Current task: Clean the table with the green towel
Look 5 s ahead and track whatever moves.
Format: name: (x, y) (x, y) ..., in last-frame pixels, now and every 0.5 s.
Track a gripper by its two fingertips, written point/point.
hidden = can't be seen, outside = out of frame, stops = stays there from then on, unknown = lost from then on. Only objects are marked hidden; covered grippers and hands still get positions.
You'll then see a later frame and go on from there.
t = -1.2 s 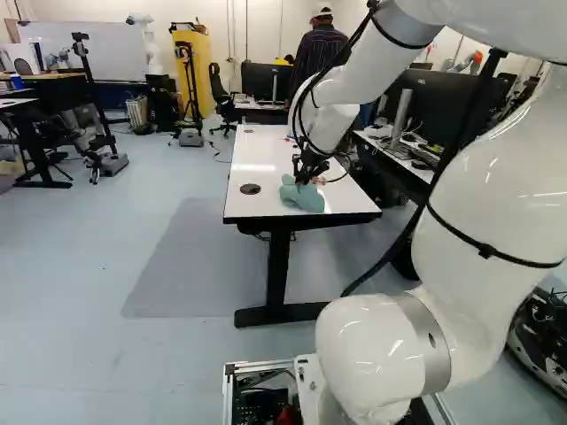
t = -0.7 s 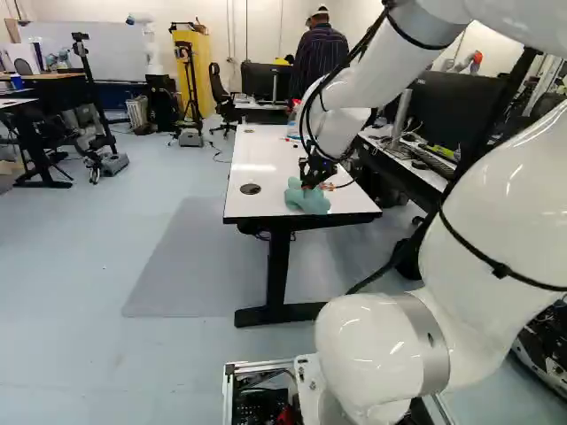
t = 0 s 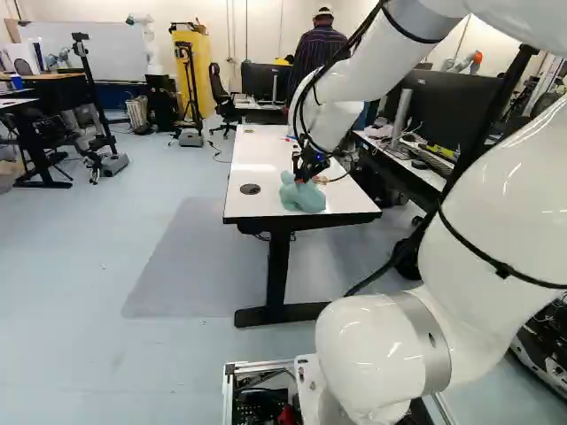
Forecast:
green towel: (302, 194) (288, 189) (276, 187) (266, 187) (258, 186) (256, 189) stops
robot's right gripper: (298, 182)/(300, 183) (284, 176)/(286, 176) (270, 174)/(272, 174) (256, 172)/(258, 172) (249, 171)/(259, 172) (237, 168)/(272, 170) (245, 167)/(279, 170) (258, 166)/(293, 171) (272, 167)/(307, 173) (287, 168)/(321, 175) (290, 169)/(325, 176)

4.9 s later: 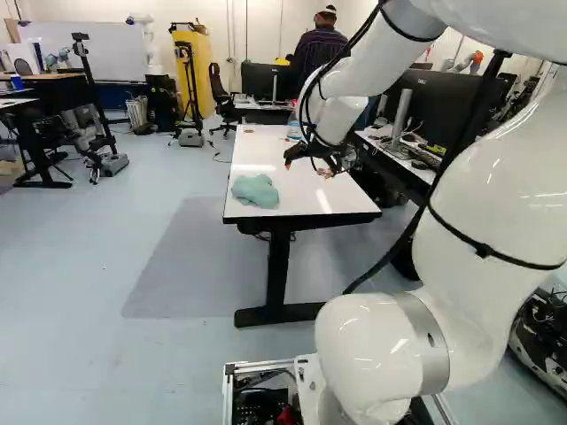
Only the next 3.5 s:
robot's right gripper: (290, 169)/(325, 176) (291, 170)/(326, 177) (292, 173)/(327, 179) (294, 178)/(329, 182) (294, 184)/(331, 185) (294, 188)/(331, 188) (293, 192)/(331, 191) (292, 193)/(331, 192)

